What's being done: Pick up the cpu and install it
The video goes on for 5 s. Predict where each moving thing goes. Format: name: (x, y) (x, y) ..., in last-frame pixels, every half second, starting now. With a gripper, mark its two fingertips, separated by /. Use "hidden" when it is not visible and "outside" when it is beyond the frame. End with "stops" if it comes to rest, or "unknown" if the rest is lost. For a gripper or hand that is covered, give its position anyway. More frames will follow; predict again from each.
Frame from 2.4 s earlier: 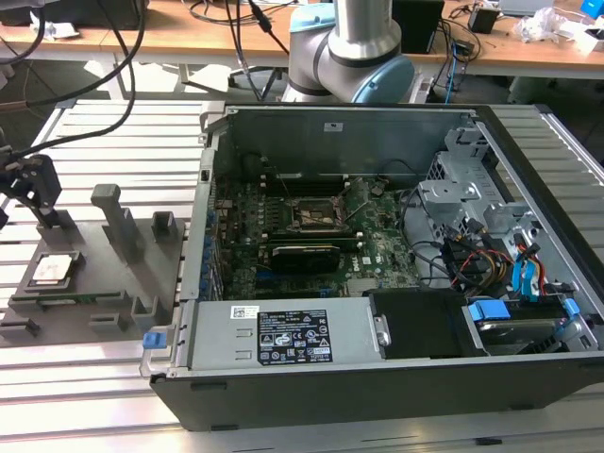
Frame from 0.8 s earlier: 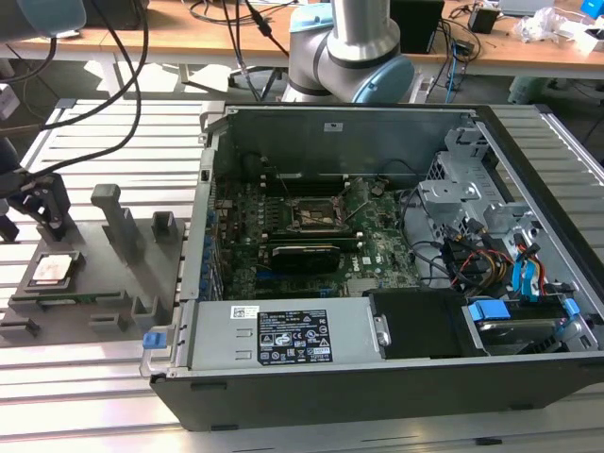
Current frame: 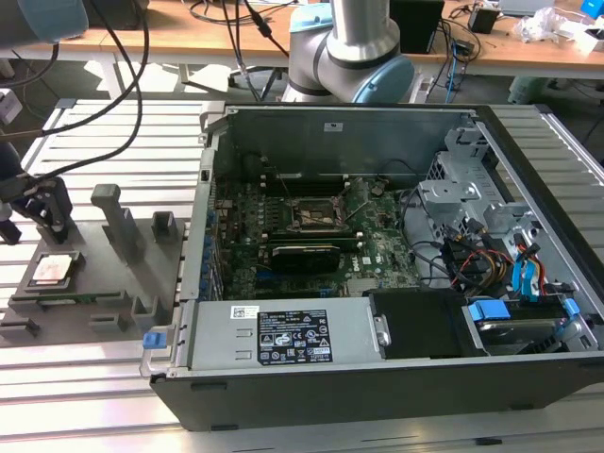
gripper: (62, 241)/(18, 241) (63, 242)/(20, 243) (64, 244)/(21, 245) (65, 245)/(22, 246) (67, 248)/(25, 249) (68, 250)/(26, 250) (69, 251)/(27, 252) (70, 253)/(29, 254) (71, 254)/(30, 255) (71, 260)/(30, 261) (72, 264)/(31, 265)

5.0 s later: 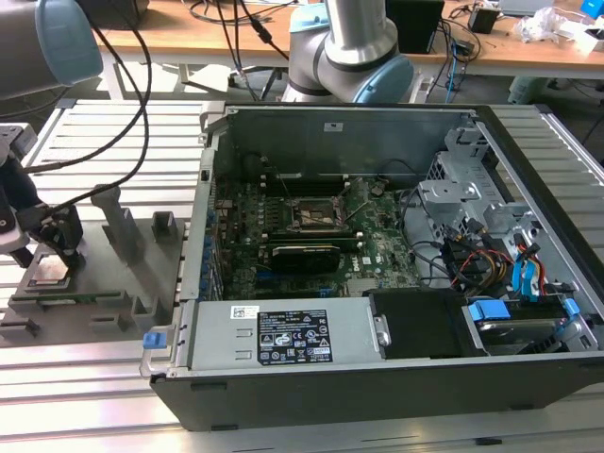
gripper: (72, 264)/(31, 265) (73, 267)/(31, 269) (74, 270)/(33, 272) (74, 271)/(33, 273) (73, 271)/(35, 273) stops

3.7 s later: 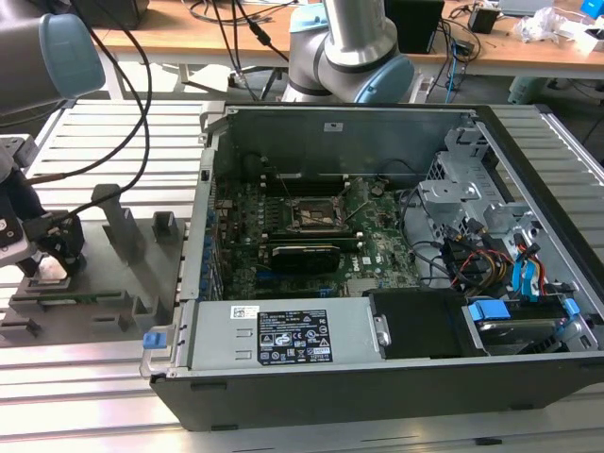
silver square CPU: (52, 270) (52, 270) (52, 270) (52, 270) (52, 270) (51, 269) (50, 268) (46, 263) (42, 258) (39, 254) (36, 250)
gripper: (73, 271)/(35, 273) (74, 272)/(36, 274) (71, 273)/(39, 274) (71, 273)/(39, 275) (71, 273)/(39, 275) (71, 273)/(39, 275) (69, 270)/(36, 272) (66, 266)/(33, 268) (63, 262)/(29, 263) (59, 256)/(24, 257) (56, 252)/(21, 254)

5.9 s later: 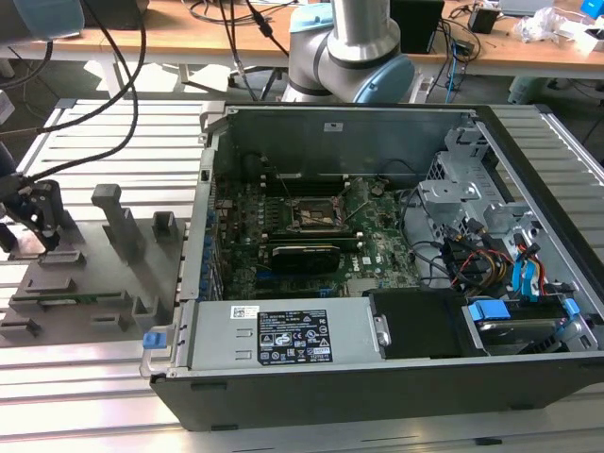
silver square CPU: (29, 243) (27, 240) (24, 236) (20, 232) (15, 225) (10, 219) (5, 212) hidden hidden hidden hidden
gripper: (52, 247)/(16, 248) (49, 243)/(13, 244) (47, 239)/(10, 241) (44, 236)/(7, 237) (39, 229)/(1, 230) (34, 221)/outside (29, 214)/outside (23, 206)/outside (16, 196)/outside (11, 189)/outside (5, 181)/outside

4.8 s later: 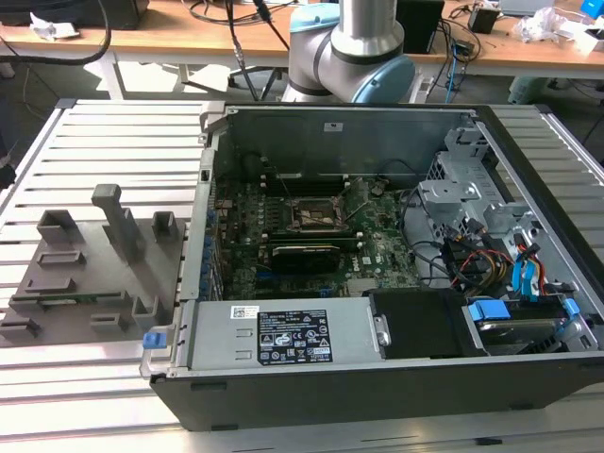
gripper: (8, 185)/outside (2, 177)/outside outside outside outside outside outside outside outside stops

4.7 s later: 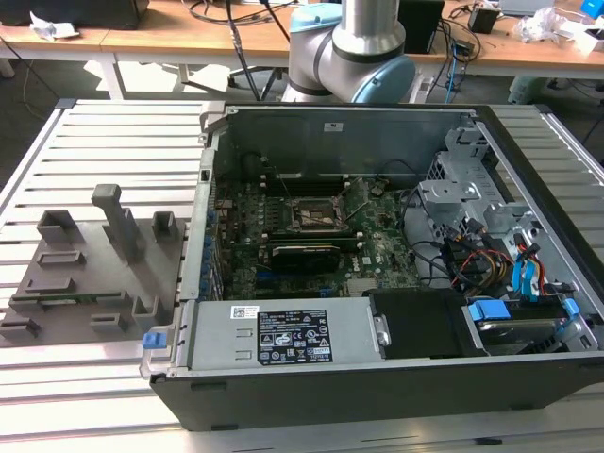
silver square CPU: hidden hidden hidden hidden hidden hidden hidden (1, 108) (8, 108) (16, 108) (24, 108)
gripper: outside outside outside outside outside (5, 114)/outside (16, 115)/outside (32, 115)/outside (42, 115)/outside (50, 115)/outside (58, 115)/(8, 116)

